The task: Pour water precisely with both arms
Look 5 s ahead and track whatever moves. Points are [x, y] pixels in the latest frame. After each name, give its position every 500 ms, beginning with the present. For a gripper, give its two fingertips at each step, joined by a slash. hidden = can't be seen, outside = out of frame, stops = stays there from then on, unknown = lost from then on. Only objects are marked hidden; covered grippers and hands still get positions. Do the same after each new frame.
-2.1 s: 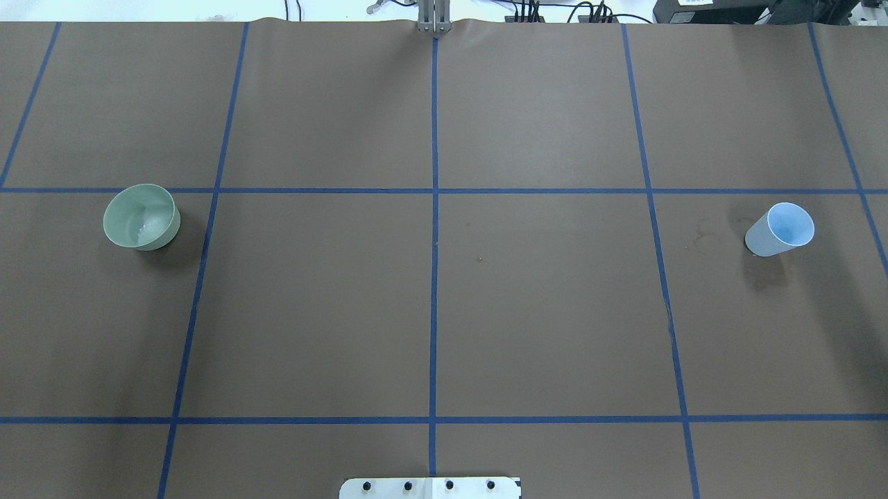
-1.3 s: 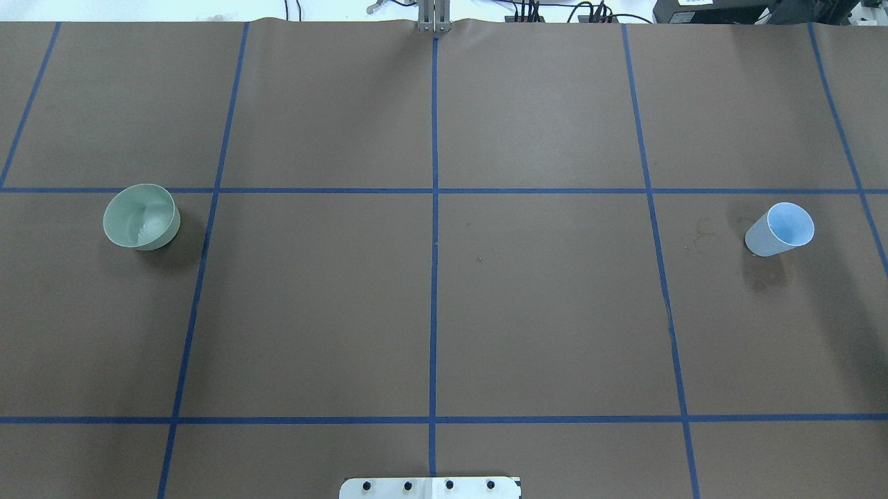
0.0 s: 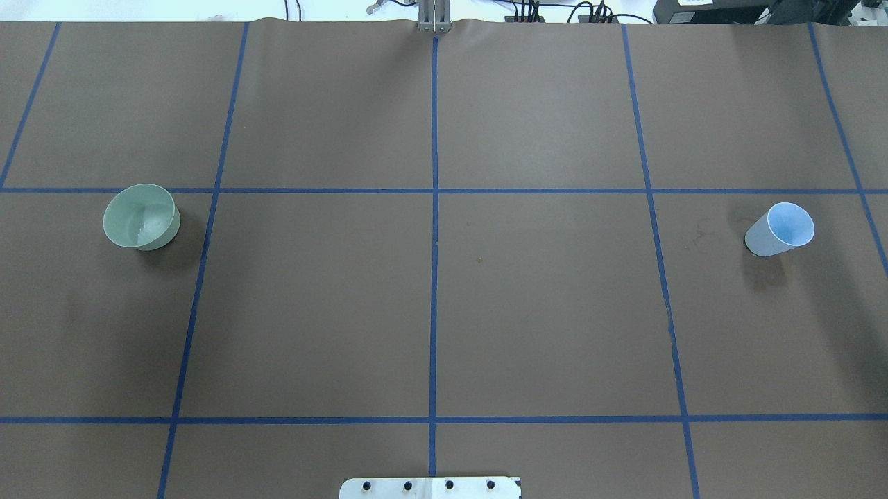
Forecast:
pale green bowl: [142, 218] [142, 218] [142, 218] [142, 218] [149, 215] [216, 194] [364, 229] [408, 235] [426, 240] [437, 247] [437, 249]
robot's left gripper: outside [41, 219]/[91, 217] [80, 225]/[126, 222] [96, 227]/[126, 225] [132, 212]/[133, 212] [216, 210]/[217, 209] [334, 247]/[335, 247] [385, 250]/[386, 250] [399, 260]/[400, 260] stops

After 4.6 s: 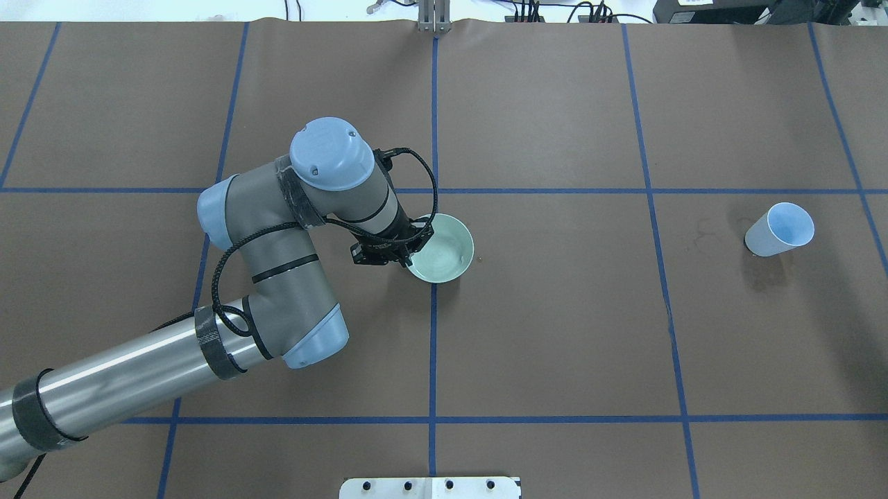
robot's left gripper: [405, 261]/[406, 261] [403, 262]/[404, 261] [396, 264]/[416, 256] [385, 253]/[429, 235] [313, 256]/[363, 237] [222, 265]/[273, 265] [201, 268]/[250, 269] [187, 261]/[239, 259] stops
robot's right gripper: outside outside outside outside [872, 220]/outside [854, 250]/[885, 219] [831, 258]/[863, 227] [812, 255]/[844, 229] [789, 250]/[821, 224] [780, 251]/[811, 224] [773, 247]/[805, 220]

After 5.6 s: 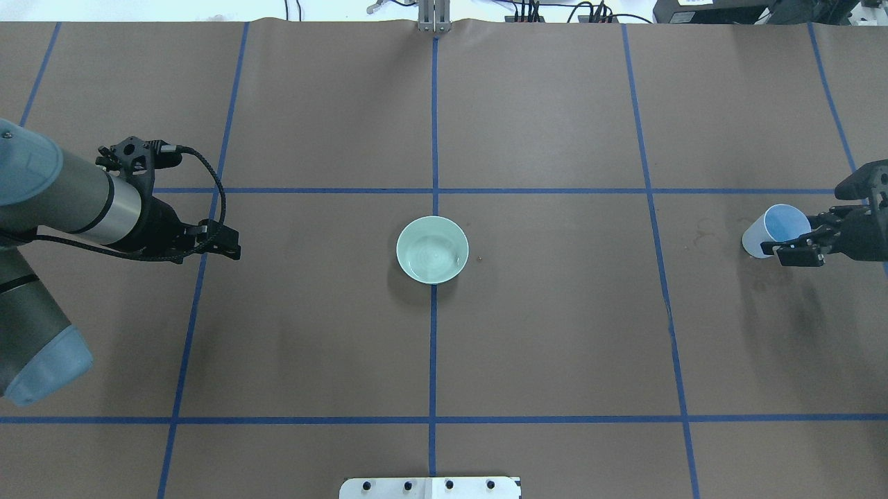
light blue cup: [777, 230] [777, 230] [777, 230] [770, 223] [734, 198] [667, 188] [587, 196] [512, 202] hidden hidden hidden
robot's right gripper: [762, 248]/[794, 224] [762, 246]/[793, 223] [759, 248]/[788, 226] [757, 242]/[782, 223] [729, 216]/[755, 199] [642, 191]/[667, 173] [530, 214]/[560, 196] [493, 222]/[526, 204] [494, 230]/[527, 205] [494, 240]/[522, 211] [487, 245]/[510, 210]

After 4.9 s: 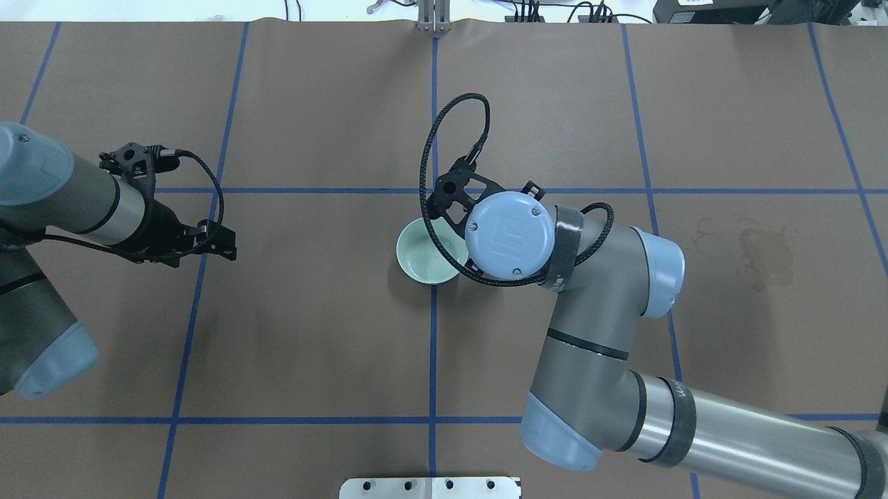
light blue cup: hidden hidden hidden hidden hidden [470, 202] [477, 195] [482, 193] [477, 202] [487, 214] [551, 216]
robot's right gripper: [489, 245]/[514, 212] [479, 244]/[496, 207] [470, 241]/[480, 201] [466, 240]/[471, 199] [466, 236]/[465, 194] [473, 226]/[467, 184] [480, 218]/[471, 176] [486, 217]/[476, 176] [473, 228]/[470, 184] [472, 235]/[487, 195] [537, 230]/[565, 199]

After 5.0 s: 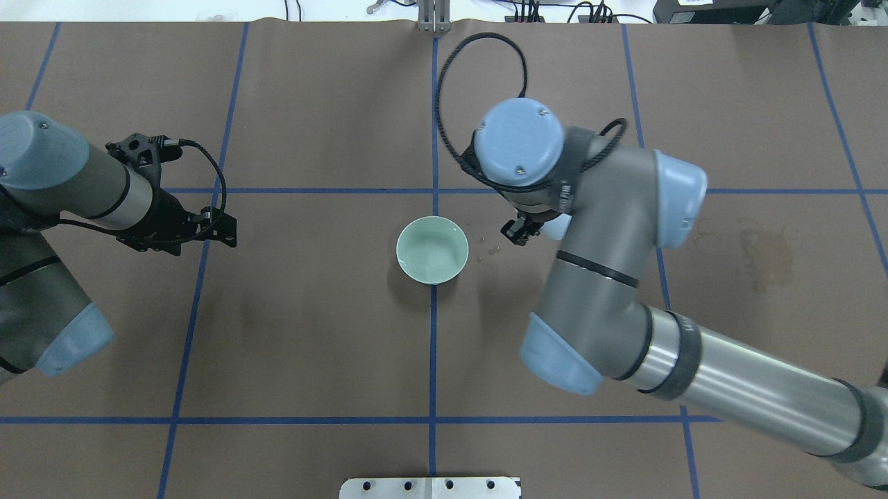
light blue cup: [551, 216] [619, 204] [687, 192] [767, 203] [796, 218] [805, 225] [803, 235] [804, 244] [801, 250] stops
robot's right gripper: [537, 230]/[565, 199] [622, 210]/[659, 184] [691, 204]/[730, 183] [747, 217]/[785, 205] [774, 228]/[811, 222] [789, 234]/[826, 230] [781, 244]/[817, 241] [783, 255]/[819, 251] [780, 259]/[818, 255] [775, 262]/[825, 257] [782, 265]/[832, 259]

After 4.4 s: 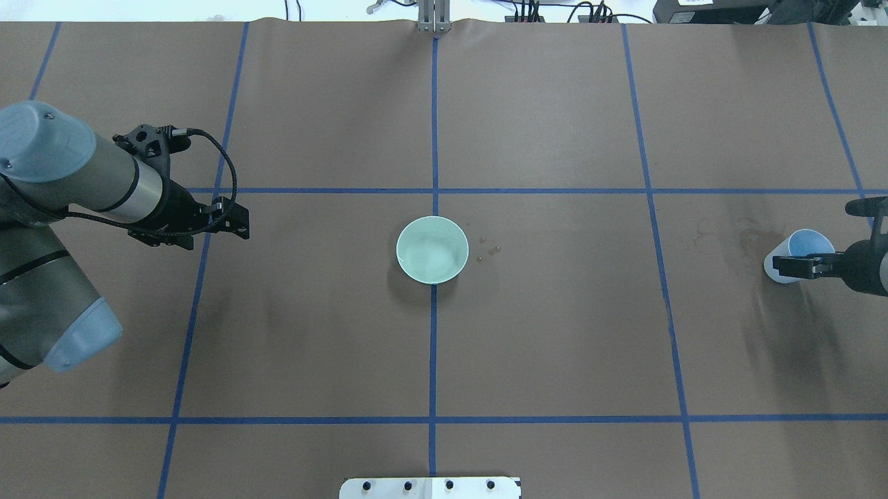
pale green bowl: [433, 249] [433, 249] [433, 249] [433, 249] [433, 249] [433, 249] [433, 251] [418, 245] [308, 241] [166, 259] [93, 266]
robot's left gripper: [195, 243]/[246, 234] [194, 244]/[246, 234] [194, 244]/[246, 234] [237, 236]/[287, 222] [330, 234]/[379, 221] [369, 261]/[415, 251] [383, 268]/[415, 262] [401, 256]/[402, 256] [285, 242]/[286, 242] [124, 258]/[125, 258] [53, 263]/[54, 263]
robot's right gripper: [775, 262]/[825, 257] [781, 264]/[831, 259] [796, 268]/[848, 262] [815, 258]/[868, 253] [843, 228]/outside [860, 223]/outside [864, 222]/outside stops

